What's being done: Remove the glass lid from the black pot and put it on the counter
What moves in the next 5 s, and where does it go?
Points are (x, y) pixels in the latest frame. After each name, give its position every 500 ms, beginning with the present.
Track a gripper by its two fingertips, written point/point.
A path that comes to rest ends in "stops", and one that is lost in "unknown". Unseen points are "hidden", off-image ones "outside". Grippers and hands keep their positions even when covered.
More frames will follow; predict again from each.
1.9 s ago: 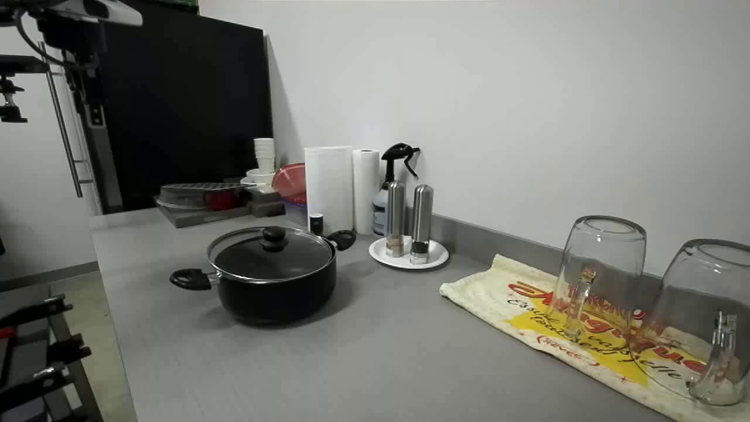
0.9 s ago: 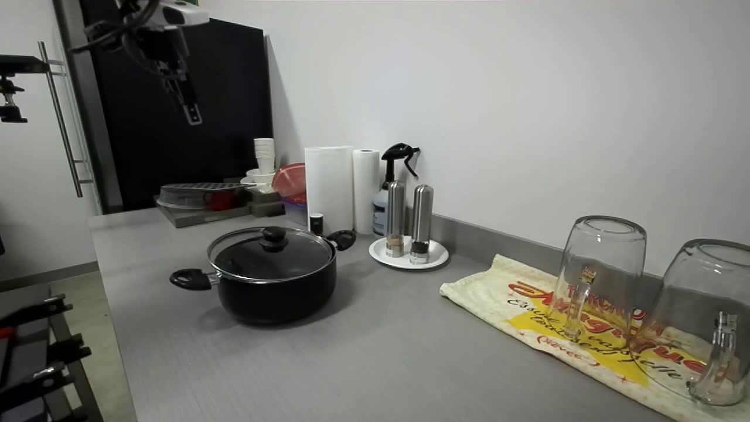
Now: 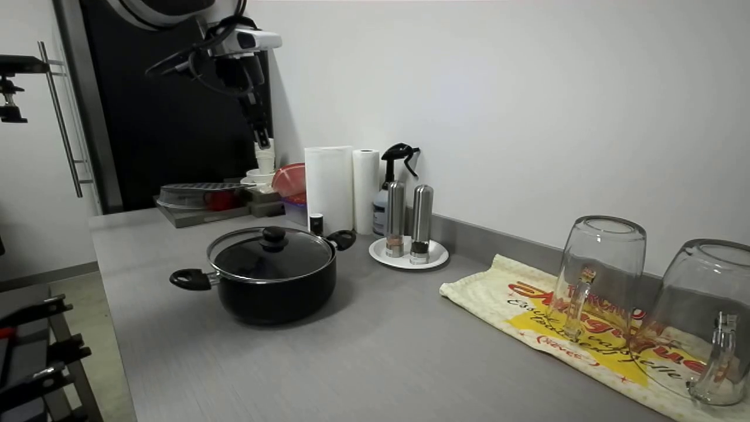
glass lid with black knob: (272, 253) (272, 253) (272, 253) (272, 253) (272, 253) (272, 253) (272, 253) (272, 253) (272, 253) (272, 253) (273, 228)
gripper: (267, 149)/(262, 142) (269, 167)/(268, 159) (261, 192)/(264, 183) (267, 217)/(271, 206) (275, 219)/(278, 208) (281, 224)/(283, 212) (281, 234)/(285, 222) (271, 239)/(277, 227) (267, 241)/(273, 230) (268, 241)/(272, 234) (270, 221)/(274, 214)

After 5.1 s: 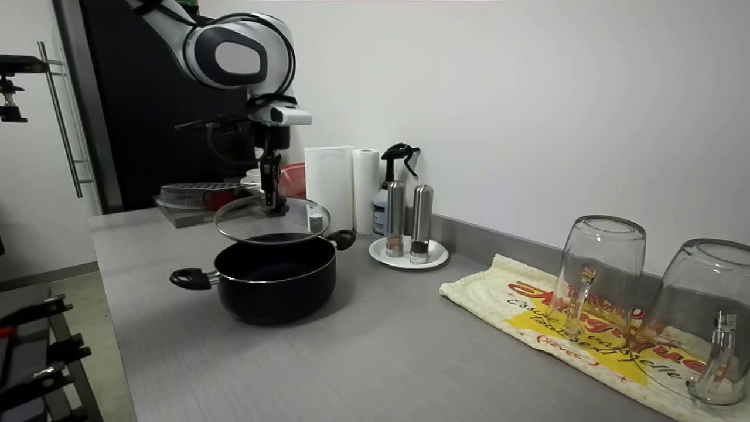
glass lid with black knob: (273, 219) (250, 188) (209, 182) (199, 198) (210, 213) (221, 226) (228, 235) (232, 237) (236, 236) (240, 239) (243, 241)
gripper: (271, 208)/(274, 202) (250, 177)/(249, 172) (211, 170)/(205, 167) (205, 188)/(195, 185) (217, 203)/(207, 202) (227, 216)/(217, 214) (233, 224)/(222, 223) (238, 225)/(227, 224) (241, 225)/(231, 224) (244, 228)/(235, 227) (246, 229)/(238, 228)

